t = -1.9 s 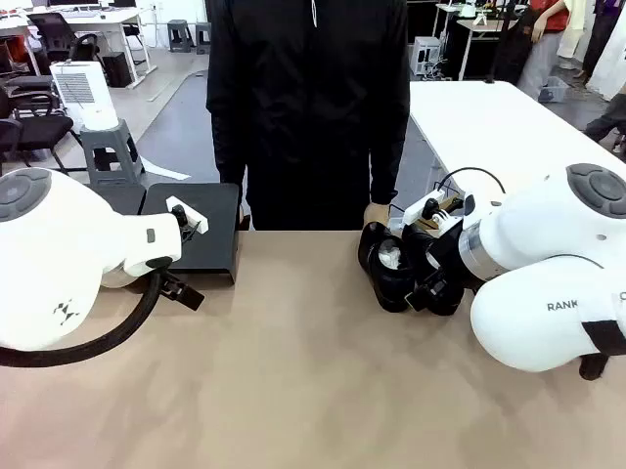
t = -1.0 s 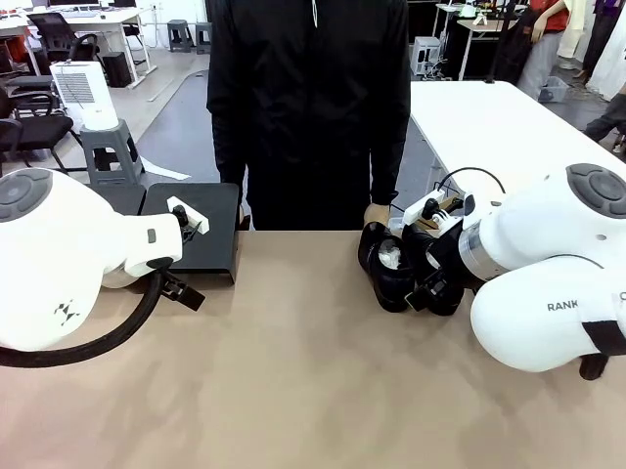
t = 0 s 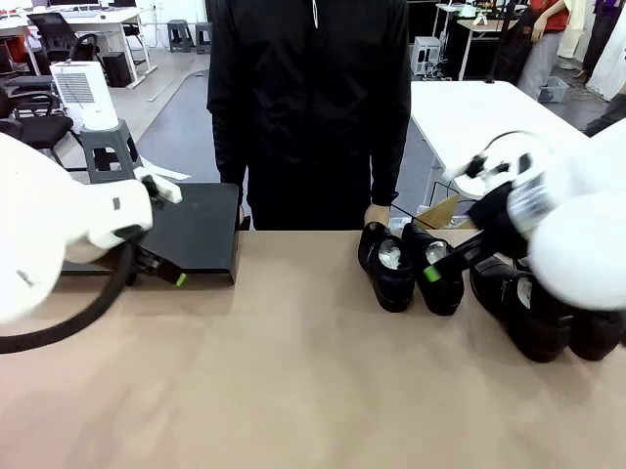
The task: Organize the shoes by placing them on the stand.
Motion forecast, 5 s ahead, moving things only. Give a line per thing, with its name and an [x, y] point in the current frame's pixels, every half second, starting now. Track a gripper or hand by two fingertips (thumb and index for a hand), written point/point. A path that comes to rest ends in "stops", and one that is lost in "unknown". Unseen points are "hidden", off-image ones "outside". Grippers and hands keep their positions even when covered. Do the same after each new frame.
black leather shoe: [385, 267] [385, 267] [385, 267] [385, 267] [385, 267] [385, 267] [374, 230] [353, 165] [344, 150] [335, 135] [326, 119]
hand on the left: [242, 221]/[236, 230] [242, 221]/[236, 230] [242, 221]/[236, 230] outside outside outside outside outside outside outside [291, 91]/[293, 109]
hand on the right: [366, 229]/[375, 237] [366, 229]/[375, 237] [366, 229]/[376, 237] [360, 222]/[394, 231] [356, 234]/[405, 234] [354, 258]/[410, 243] [343, 215]/[394, 208] [327, 149]/[362, 149] [331, 131]/[350, 147] [335, 113]/[338, 145] [338, 95]/[326, 144]
robot's left gripper: [180, 280]/[143, 260] [116, 256]/[87, 246] [79, 241]/[56, 237] [85, 239]/[61, 236] stops
robot's right gripper: [465, 255]/[430, 274] [559, 250]/[527, 254] [604, 250]/[577, 246] [599, 251]/[573, 247] [604, 252]/[577, 248] [604, 252]/[577, 249] [608, 251]/[574, 252] [624, 246]/[582, 252] [610, 253]/[567, 263] [579, 267]/[534, 281] [583, 276]/[538, 287]

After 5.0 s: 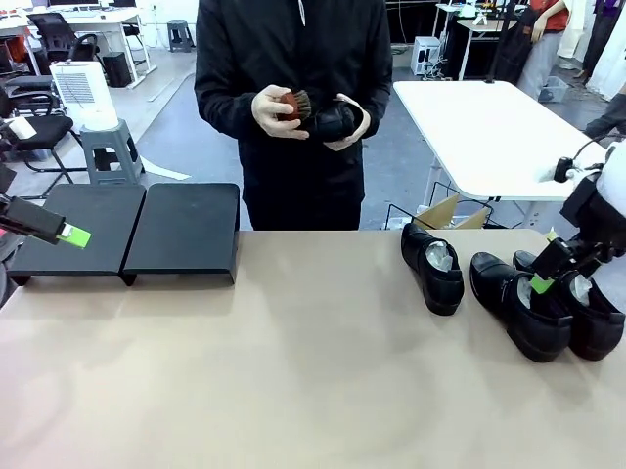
black leather shoe: [326, 119] [331, 117] [337, 115] [343, 111] [344, 112] [342, 119] [340, 119] [339, 111] [336, 110] [340, 140] [338, 151]
black leather shoe: [519, 307] [519, 307] [519, 307] [519, 307] [519, 307] [519, 307] [519, 307] [519, 301] [528, 273] [529, 258] [500, 277]
wooden shoe brush: [292, 107] [309, 108] [323, 105] [326, 97] [326, 97] [327, 105] [330, 100] [324, 98] [313, 94] [307, 116] [307, 133]
hand on the left: [291, 91]/[293, 109] [316, 89]/[316, 99] [337, 83]/[333, 93] [340, 74]/[333, 93] [337, 75]/[330, 94] [339, 85]/[332, 100] [345, 77]/[337, 95] [334, 75]/[328, 94] [315, 77]/[315, 97] [313, 98]/[318, 109] [317, 110]/[331, 128]
hand on the right: [338, 95]/[326, 144] [354, 101]/[335, 141] [365, 107]/[345, 136] [368, 109]/[350, 131] [373, 111]/[348, 134] [372, 113]/[348, 142] [371, 113]/[347, 142] [368, 112]/[344, 134] [352, 115]/[343, 135] [348, 120]/[355, 143] [354, 124]/[351, 147]
robot's right gripper: [583, 276]/[538, 287] [577, 284]/[533, 288] [566, 283]/[533, 286] [568, 291]/[539, 292] [564, 308]/[535, 307] [558, 314]/[530, 312] [552, 315]/[539, 315] [548, 315]/[546, 315] [564, 276]/[562, 275] [569, 272]/[567, 272] [522, 288]/[520, 288]

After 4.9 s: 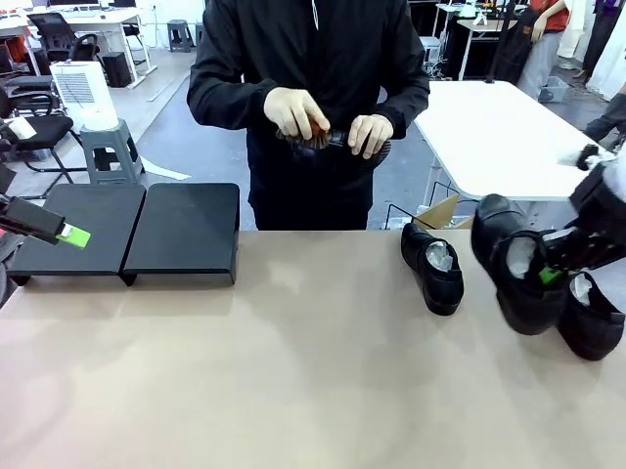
black leather shoe: [338, 149] [336, 155] [335, 156] [335, 147] [341, 135] [345, 139] [348, 141] [352, 135] [359, 132] [368, 135] [369, 135]
black leather shoe: [518, 265] [425, 328] [365, 368] [359, 371] stops
wooden shoe brush: [305, 133] [316, 133] [318, 131] [313, 124] [321, 115] [329, 110] [331, 109] [332, 106] [329, 107] [330, 112] [332, 112]
hand on the left: [315, 109]/[329, 128] [325, 113]/[341, 126] [324, 114]/[339, 125] [313, 107]/[320, 123] [325, 98]/[321, 116] [345, 93]/[336, 110] [351, 92]/[340, 108] [351, 86]/[341, 103] [349, 87]/[339, 105] [349, 93]/[339, 110] [347, 93]/[336, 110]
hand on the right: [354, 123]/[351, 146] [355, 126]/[353, 151] [356, 128]/[355, 154] [357, 121]/[352, 155] [365, 111]/[356, 152] [363, 111]/[361, 154] [368, 113]/[367, 151] [375, 115]/[343, 137] [377, 119]/[325, 135] [378, 128]/[331, 150] [379, 132]/[333, 156]
robot's left gripper: [85, 242]/[61, 238] [85, 242]/[61, 238] [84, 242]/[60, 238] [84, 242]/[60, 238] [84, 242]/[60, 238] [84, 242]/[60, 238] [84, 242]/[60, 238] [86, 243]/[62, 239] [194, 294]/[158, 291] [198, 289]/[162, 287] [356, 319]/[299, 317]
robot's right gripper: [543, 282]/[541, 282] [434, 350]/[431, 350] [384, 388]/[382, 388] [391, 390]/[375, 388] [408, 380]/[366, 376] [419, 371]/[365, 367] [419, 374]/[365, 370] [484, 288]/[431, 282] outside/[599, 228] stops

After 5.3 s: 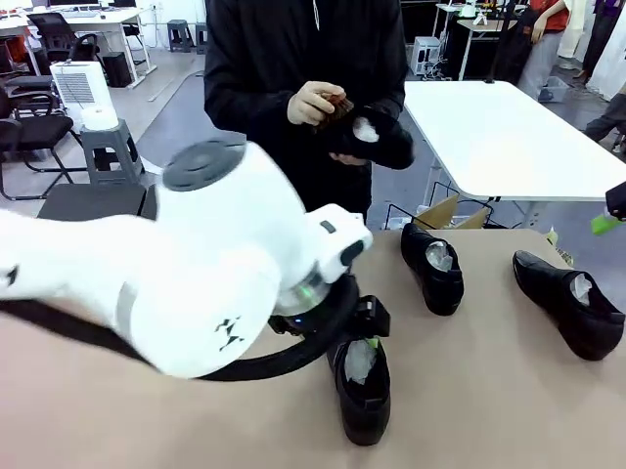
black leather shoe: [368, 135] [366, 137] [360, 138] [360, 142] [362, 143] [362, 145] [370, 144] [374, 133] [376, 123] [369, 114] [368, 123]
black leather shoe: [359, 371] [359, 371] [359, 371] [359, 371] [359, 371] [361, 371] [355, 364] [313, 333] [272, 305] [233, 286] [171, 222]
wooden shoe brush: [333, 109] [335, 113] [344, 115] [339, 116] [342, 119] [342, 119] [345, 118] [342, 110] [339, 104] [341, 99] [304, 115]
hand on the left: [343, 91]/[334, 109] [357, 98]/[346, 110] [372, 101]/[359, 115] [367, 101]/[353, 114] [368, 101]/[354, 117] [367, 103]/[354, 118] [368, 103]/[356, 117] [357, 98]/[349, 113] [347, 92]/[343, 109] [347, 87]/[343, 107] [306, 102]/[306, 123]
hand on the right: [378, 132]/[332, 155] [366, 111]/[339, 156] [369, 113]/[343, 159] [365, 113]/[344, 165] [366, 115]/[344, 165] [368, 116]/[345, 167] [373, 116]/[349, 164] [378, 122]/[345, 150] [382, 125]/[342, 136] [383, 117]/[337, 123] [379, 130]/[338, 138]
robot's left gripper: [375, 340]/[315, 336] [427, 366]/[359, 358] [448, 373]/[383, 373] [437, 372]/[378, 371] [425, 369]/[379, 371] [405, 373]/[388, 373] [393, 373]/[390, 373] [374, 342]/[371, 342] [283, 282]/[280, 282] [261, 277]/[257, 278] [172, 186]/[169, 186]

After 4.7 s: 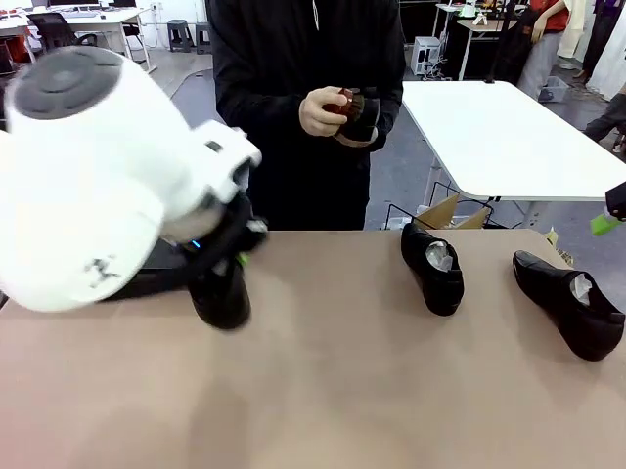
black leather shoe: [357, 116] [375, 127] [365, 137] [364, 154] [374, 190] [380, 257] [382, 266] stops
black leather shoe: [215, 262] [141, 195] [147, 202] [152, 207] [156, 212] [146, 217] [145, 219] [146, 221] stops
wooden shoe brush: [343, 105] [278, 122] [273, 140] [275, 151] [287, 151] [290, 156] [292, 156] [292, 158] [285, 160] [276, 162] [279, 159]
hand on the left: [344, 94]/[346, 119] [280, 107]/[280, 126] [275, 127]/[277, 146] [277, 138]/[279, 158] [289, 139]/[290, 160] [292, 143]/[290, 164] [295, 143]/[293, 164] [295, 145]/[292, 165] [288, 146]/[286, 168] [279, 149]/[279, 170] [282, 146]/[282, 167]
hand on the right: [376, 128]/[335, 136] [381, 132]/[340, 139] [369, 137]/[335, 149] [361, 143]/[353, 157] [363, 162]/[397, 180] [372, 228]/[404, 248] [378, 237]/[406, 253] [380, 232]/[404, 246] [372, 213]/[391, 225] [352, 222]/[360, 222] [368, 214]/[375, 216]
robot's left gripper: [242, 255]/[239, 256] [160, 178]/[157, 178] [173, 189]/[170, 189] [175, 196]/[173, 196] [177, 203]/[175, 202] [168, 209]/[165, 208] [169, 213]/[167, 213] [167, 215]/[165, 215] [175, 220]/[165, 218] [184, 211]/[153, 206] [188, 214]/[145, 207]
robot's right gripper: outside/[596, 228] outside/[597, 227] outside/[597, 227] outside/[597, 227] outside/[597, 227] outside/[596, 227] outside/[624, 225] outside stops

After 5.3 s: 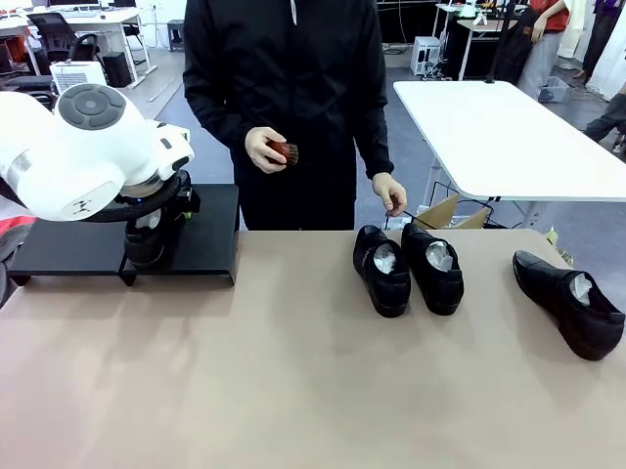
black leather shoe: [433, 269] [433, 269] [442, 255] [432, 203] [387, 128] [361, 130] [349, 127] [335, 119] [340, 120] [342, 118] [344, 114]
wooden shoe brush: [283, 153] [297, 153] [293, 152] [289, 152] [286, 152] [270, 153] [280, 143] [324, 105] [325, 106] [326, 105] [327, 101]
hand on the left: [286, 140]/[286, 161] [300, 140]/[297, 160] [296, 139]/[292, 159] [292, 138]/[289, 160] [287, 139]/[289, 161] [271, 141]/[274, 162] [282, 130]/[285, 150] [336, 84]/[329, 102] [345, 85]/[333, 103] [341, 85]/[329, 103] [342, 79]/[331, 98]
hand on the right: [389, 207]/[397, 213] [401, 226]/[436, 241] [418, 230]/[462, 239] [419, 195]/[433, 197] [395, 146]/[367, 152] [371, 145]/[341, 150] [362, 135]/[333, 145] [360, 102]/[335, 143] [373, 101]/[348, 143] [377, 101]/[348, 140] [381, 102]/[350, 135]
robot's left gripper: [188, 214]/[145, 207] [188, 214]/[145, 207] [199, 203]/[156, 196] [187, 216]/[143, 211] stops
robot's right gripper: outside outside outside outside/[607, 233] outside outside outside/[606, 269] outside/[620, 261] outside/[590, 298] [624, 296]/[586, 295] [592, 286]/[554, 289]

